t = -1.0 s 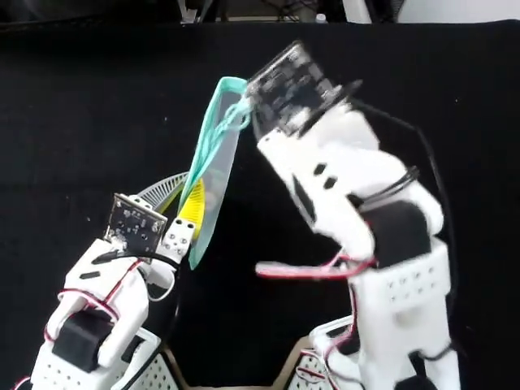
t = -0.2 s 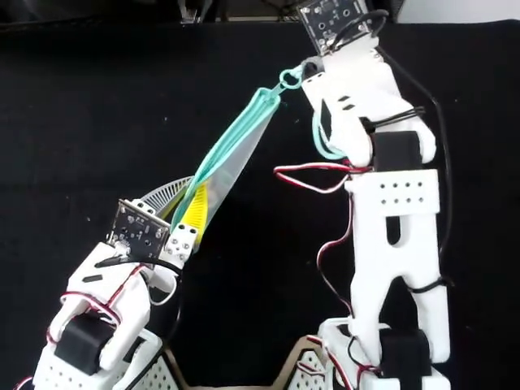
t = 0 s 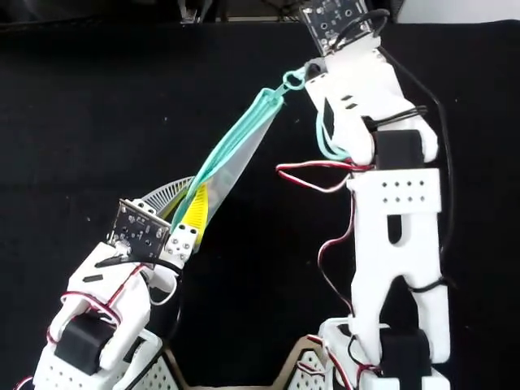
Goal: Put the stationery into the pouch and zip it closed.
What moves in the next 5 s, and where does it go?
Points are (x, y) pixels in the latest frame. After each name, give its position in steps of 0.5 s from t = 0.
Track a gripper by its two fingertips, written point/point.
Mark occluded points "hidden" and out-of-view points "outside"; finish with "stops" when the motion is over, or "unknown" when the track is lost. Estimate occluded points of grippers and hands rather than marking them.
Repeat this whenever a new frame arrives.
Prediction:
translucent zip pouch with teal trim: (226, 163) (208, 165) (182, 172) (179, 191) (203, 218) stops
left gripper: (197, 176)/(205, 184) (175, 174)/(185, 179) (163, 172)/(173, 176) (197, 183)/(207, 188) (231, 184)/(269, 201) (171, 159)/(204, 169) (80, 211)/(91, 211) (97, 242)/(106, 242) stops
right gripper: (306, 67)/(314, 63) (303, 99)/(332, 81) (305, 149)/(347, 120) (359, 207)/(385, 196) (392, 235)/(409, 236) (397, 227)/(414, 227) (344, 223)/(357, 222) (337, 246)/(348, 244) stops

